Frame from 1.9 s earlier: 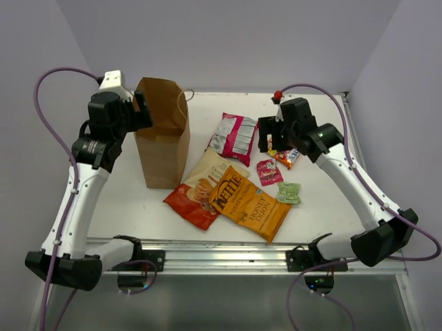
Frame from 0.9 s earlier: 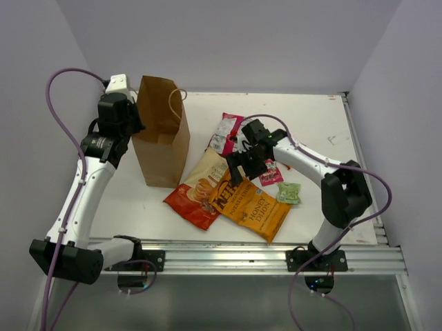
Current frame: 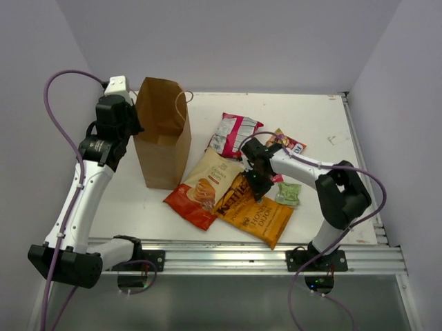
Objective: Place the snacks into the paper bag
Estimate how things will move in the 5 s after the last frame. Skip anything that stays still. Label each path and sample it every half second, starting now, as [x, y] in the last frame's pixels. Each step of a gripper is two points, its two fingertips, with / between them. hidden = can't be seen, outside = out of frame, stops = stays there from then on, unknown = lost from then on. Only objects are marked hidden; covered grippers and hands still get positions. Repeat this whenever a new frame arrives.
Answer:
brown paper bag: [163, 134] [162, 134] [162, 134] [162, 134] [162, 135] [159, 138] [155, 141] stops
orange Kettle chips bag: [254, 210] [251, 181] [242, 130] [200, 63] [148, 51] [131, 80] [142, 117] [148, 131] stops
large pink and white snack bag: [234, 139] [234, 139] [234, 139] [234, 139] [234, 139] [234, 139] [234, 139] [234, 139] [234, 139] [234, 140] [233, 114]
small green snack packet: [288, 194] [291, 178] [289, 179] stops
robot's left gripper: [135, 118]/[135, 118] [135, 118]/[135, 118] [136, 119]/[136, 119] [136, 119]/[136, 119] [135, 120]/[135, 120] [132, 123]/[132, 123] [129, 130]/[129, 130] [125, 132]/[125, 132] stops
robot's right gripper: [256, 199]/[256, 199] [259, 178]/[259, 178] [256, 118]/[256, 118] [221, 57]/[221, 57] [168, 38]/[168, 38] [141, 87]/[141, 87] [142, 110]/[156, 103] [202, 132]/[222, 120] [217, 136]/[236, 129] [229, 142]/[231, 141] [232, 133]/[232, 133]

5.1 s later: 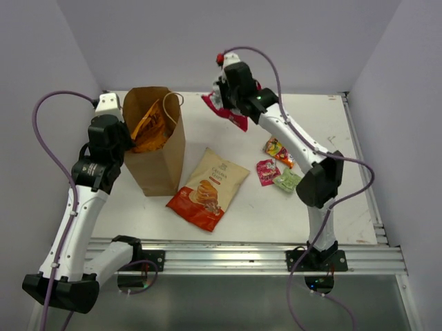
large pink and white snack bag: [232, 103] [155, 44] [144, 105] [153, 125] [155, 144] [155, 144] [155, 144] [155, 144] [155, 146] stops
cream and red cassava chips bag: [208, 189] [208, 189] [208, 189] [208, 189] [208, 188] [209, 181] [211, 162] [197, 60] [142, 87] [149, 117] [161, 127]
robot's right gripper: [224, 97]/[225, 97] [153, 54]/[153, 53] [138, 111]/[143, 110] [164, 116]/[180, 105] [210, 183]/[227, 170] [221, 169]/[224, 167] [230, 166]/[231, 165] [224, 47]/[226, 47] [151, 88]/[152, 88] [153, 114]/[165, 116] [162, 87]/[188, 84]

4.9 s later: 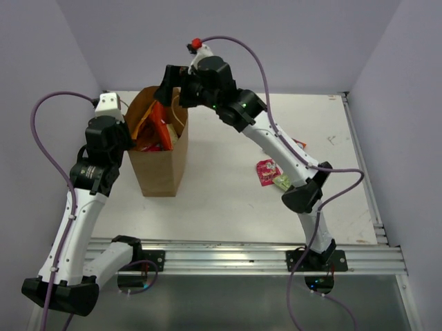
cream and red cassava chips bag: [161, 127] [161, 127] [161, 127] [161, 127] [161, 127] [166, 127] [174, 126] stops
orange Fox's candy bag: [285, 148] [285, 148] [285, 148] [277, 135] [220, 82] [144, 99] [151, 131] [151, 141] stops
small pink snack packet: [268, 172] [268, 172] [268, 172] [268, 172] [268, 172] [268, 172] [268, 172] [268, 172] [269, 171] [271, 167] [245, 135]
small green snack packet: [288, 181] [288, 181] [288, 181] [288, 181] [288, 181] [288, 181] hidden [288, 181] [288, 181] [293, 179] [298, 177]
robot's right gripper: [155, 94]/[180, 92] [268, 116]/[293, 116] [280, 147]/[302, 146] [287, 154]/[288, 154] [219, 70]/[220, 70] [149, 133]/[149, 133] [162, 124]/[177, 116] [242, 135]/[264, 130] [255, 172]/[275, 168] [267, 169]/[269, 169] [236, 123]/[237, 123]

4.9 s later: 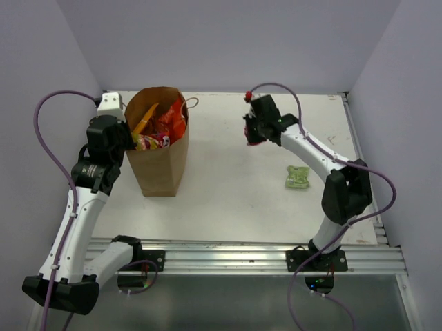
small pink snack packet: [253, 135] [184, 135] [154, 132] stops
robot's right gripper: [248, 139]/[249, 138] [150, 104]/[150, 104] [182, 119]/[199, 110] [275, 162]/[294, 164] [289, 171]/[306, 176] [294, 179]/[301, 181] [294, 179]/[301, 181] [292, 157]/[292, 157] [277, 130]/[277, 130] [280, 162]/[299, 167] [281, 171]/[299, 175]

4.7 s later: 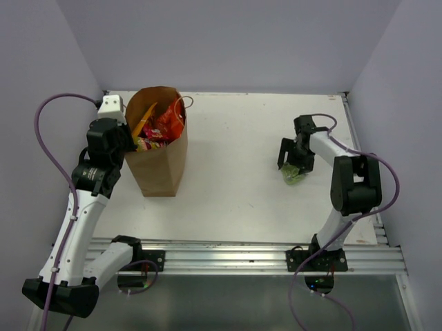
brown paper bag: [157, 141] [157, 141] [157, 141] [157, 141] [157, 141] [157, 141] [157, 141] [159, 142] [164, 143] [191, 147] [220, 156]
orange Kettle chips bag: [146, 126] [146, 126] [146, 126] [146, 126] [146, 126] [146, 126] [146, 126] [147, 127] [151, 128] [180, 132] [208, 140]
cream and red cassava chips bag: [170, 123] [170, 123] [170, 123] [170, 123] [170, 123] [170, 123] [170, 123] [173, 124] [180, 125] [205, 130] [231, 140]
orange Fox's candy bag: [150, 144] [150, 144] [150, 144] [150, 144] [150, 144] [148, 146] [148, 146] [149, 146] [154, 147] [180, 155] [211, 167]
small pink snack packet: [153, 132] [153, 132] [153, 132] [153, 132] [153, 132] [152, 136] [152, 137] [154, 138] [160, 139] [186, 145] [214, 155]
small green snack packet: [294, 172] [294, 169] [279, 141] [224, 110] [165, 116] [157, 135] [160, 133] [162, 134] [168, 135] [194, 142] [221, 151]
robot's left gripper: [127, 131]/[127, 131] [127, 131]/[127, 131] [127, 131]/[127, 131] [128, 131]/[128, 131] [128, 131]/[128, 131] [127, 131]/[127, 131] [127, 131]/[127, 131] [127, 131]/[127, 131] [127, 134]/[127, 134] [167, 138]/[167, 138] [202, 152]/[202, 152]
robot's right gripper: [280, 168]/[299, 173] [287, 172]/[295, 173] [282, 160]/[285, 160] [188, 79]/[191, 77] [156, 121]/[159, 120] [148, 123]/[160, 118] [175, 93]/[191, 86] [185, 120]/[196, 116] [193, 119]/[193, 119] [220, 124]/[220, 124] [246, 132]/[246, 132]

